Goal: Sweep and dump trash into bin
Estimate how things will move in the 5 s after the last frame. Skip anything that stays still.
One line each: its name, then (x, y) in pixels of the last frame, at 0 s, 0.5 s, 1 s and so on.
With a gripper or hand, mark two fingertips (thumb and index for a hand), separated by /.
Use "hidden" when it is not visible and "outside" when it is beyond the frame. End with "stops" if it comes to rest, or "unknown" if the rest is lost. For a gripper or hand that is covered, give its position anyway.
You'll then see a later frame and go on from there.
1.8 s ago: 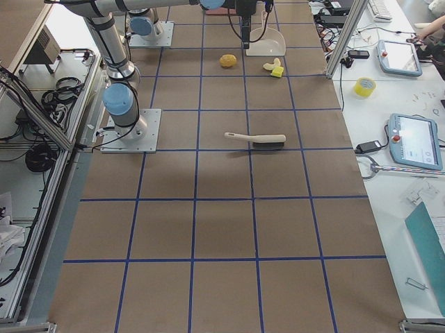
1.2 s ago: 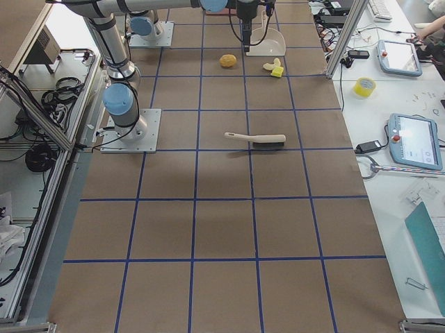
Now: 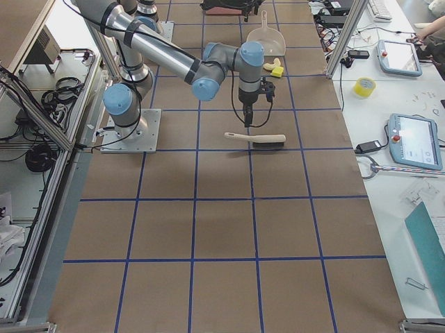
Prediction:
cream hand brush with black bristles: (259, 140) (259, 140) (259, 140) (259, 140) (259, 139) (260, 137) (268, 118) (277, 98) (278, 86) (275, 79) (272, 73)
robot's left gripper: (255, 16)/(247, 23) (267, 15)/(253, 18) (271, 21)/(256, 21) (270, 24)/(256, 24) (270, 23)/(256, 24) (266, 25)/(260, 25) stops
robot's right gripper: (245, 111)/(247, 126) (244, 130)/(246, 145) (237, 131)/(238, 146) (237, 134)/(239, 144) (238, 137)/(239, 143) (240, 136)/(241, 141) (254, 121)/(255, 125) (259, 88)/(260, 93) (256, 70)/(256, 74) stops

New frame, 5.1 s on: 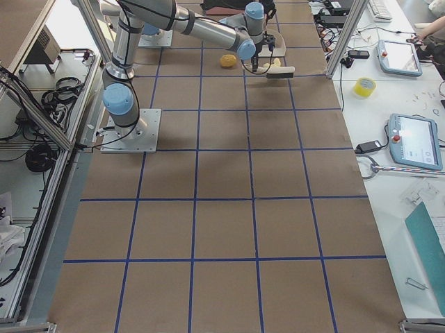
cream hand brush with black bristles: (272, 71) (268, 67) (264, 63) (261, 58) (257, 51) (255, 45) (253, 42) (252, 39) (250, 36) (249, 32) (252, 33)
yellow sponge piece: hidden hidden hidden (272, 54) hidden hidden hidden (263, 49) stops
pale curved food scrap: (273, 64) (270, 59) (268, 55) (265, 51) hidden hidden hidden (255, 47) stops
robot's right gripper: (254, 69)/(254, 72) (251, 64)/(251, 68) (247, 58)/(246, 61) (243, 52)/(242, 55) (241, 43)/(240, 47) (236, 39)/(235, 42) (234, 33)/(233, 37) (234, 32)/(232, 35) (231, 27)/(230, 31) (229, 22)/(228, 25) (234, 29)/(233, 33)

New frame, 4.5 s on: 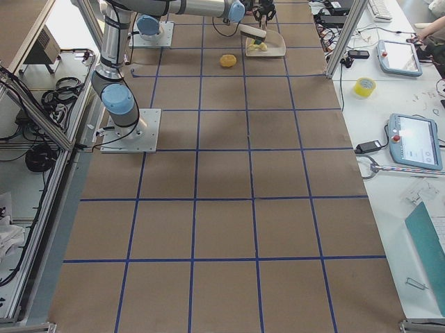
cream hand brush with black bristles: (249, 32) (253, 33) (256, 34) (252, 39) (241, 48) (233, 53) (225, 58) (225, 57) (226, 55) stops
beige dustpan: (266, 42) (266, 41) (266, 41) (261, 37) (252, 32) (239, 36) (226, 39) (227, 40) (228, 41) stops
yellow sponge piece: (262, 47) (261, 47) (260, 47) (256, 42) (247, 36) (234, 39) (221, 42) (221, 43) stops
pale curved food scrap: (256, 46) (256, 46) (256, 46) (253, 41) (244, 34) (232, 37) (219, 40) (220, 41) (222, 42) (224, 42) (227, 41)
orange-yellow potato-like lump: (228, 61) (228, 61) (228, 61) (228, 61) (228, 61) hidden hidden hidden hidden (230, 48) (232, 46)
robot's left gripper: (265, 28)/(260, 28) (265, 28)/(260, 28) (265, 28)/(260, 28) (265, 26)/(260, 26) (254, 16)/(249, 15) (232, 19)/(227, 18) (229, 22)/(224, 21) (232, 24)/(227, 23) stops
robot's right gripper: (229, 22)/(228, 26) (235, 29)/(234, 33) (240, 31)/(239, 35) (236, 36)/(235, 39) (221, 44)/(220, 47) (207, 54)/(206, 57) (207, 54)/(206, 57) (208, 55)/(208, 58) (210, 54)/(209, 57) (210, 48)/(208, 52) (210, 45)/(209, 48)

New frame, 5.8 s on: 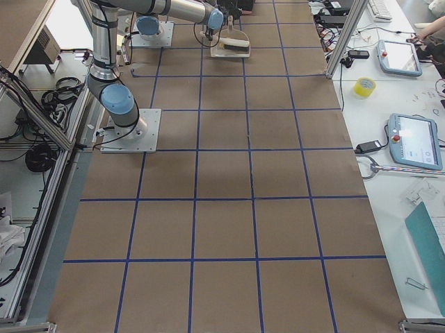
cream hand brush with black bristles: (229, 43) (244, 59) (260, 75) (271, 102) (279, 130) (277, 137) (274, 139) (272, 139) stops
beige dustpan: (231, 42) (240, 29) (249, 16) hidden hidden hidden hidden hidden hidden hidden hidden
robot's left gripper: (233, 26)/(228, 26) (237, 22)/(232, 23) (244, 5)/(239, 6) outside outside outside outside outside outside outside outside
robot's right gripper: (212, 37)/(211, 41) (220, 39)/(219, 42) (239, 64)/(239, 67) (254, 101)/(254, 105) (259, 130)/(259, 134) (256, 135)/(257, 140) (253, 136)/(254, 140) (252, 136)/(252, 140) (251, 136)/(251, 140) (249, 133)/(249, 142) (253, 123)/(254, 138)

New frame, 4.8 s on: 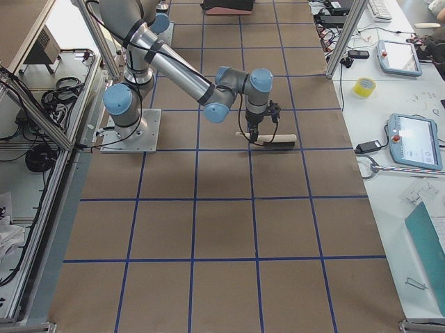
beige dustpan: hidden (283, 1) (283, 20) (279, 33) (274, 38) (268, 43) stops
person's hand: outside outside (417, 28)/(412, 26) (417, 28)/(413, 28) (416, 30)/(415, 32) (415, 31)/(417, 36) stops
robot's left gripper: outside outside (283, 10)/(278, 12) (273, 24)/(268, 24) (270, 27)/(265, 27) (273, 24)/(263, 24) (270, 5)/(254, 7) outside outside outside outside
robot's right gripper: (250, 128)/(251, 143) (260, 105)/(262, 121) (260, 75)/(264, 90) (250, 57)/(254, 71) (247, 48)/(249, 62) (253, 47)/(253, 61) (254, 47)/(253, 60) (255, 49)/(254, 62) (256, 52)/(255, 66) stops

